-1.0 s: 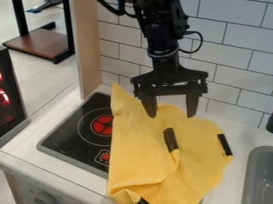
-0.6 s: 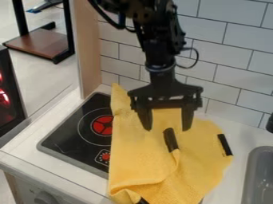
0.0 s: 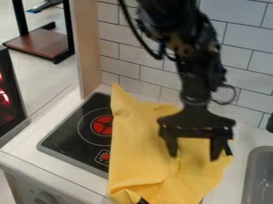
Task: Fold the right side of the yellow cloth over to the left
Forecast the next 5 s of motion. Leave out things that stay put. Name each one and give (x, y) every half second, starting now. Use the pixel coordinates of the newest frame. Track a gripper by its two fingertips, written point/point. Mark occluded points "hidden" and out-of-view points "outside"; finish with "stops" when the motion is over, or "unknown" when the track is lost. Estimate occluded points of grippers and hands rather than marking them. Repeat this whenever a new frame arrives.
yellow cloth: (163, 152) (163, 152) (163, 152) (164, 153) (166, 154) (166, 153) (164, 153) (156, 154) (153, 155) stops
black robot gripper: (174, 156)/(213, 161) (197, 162)/(235, 167) (208, 162)/(246, 166) (215, 162)/(242, 166) (221, 164)/(235, 166) (219, 155)/(228, 156) (212, 139)/(220, 140) (187, 125)/(195, 125) (170, 132)/(179, 132) (158, 145)/(167, 144) (146, 157)/(156, 157)

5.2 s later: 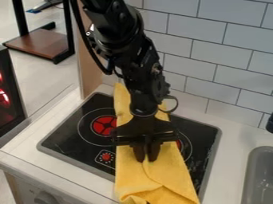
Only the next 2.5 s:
black robot gripper: (141, 162)/(151, 161) (134, 143)/(156, 141) (127, 124)/(161, 121) (124, 116)/(163, 112) stops

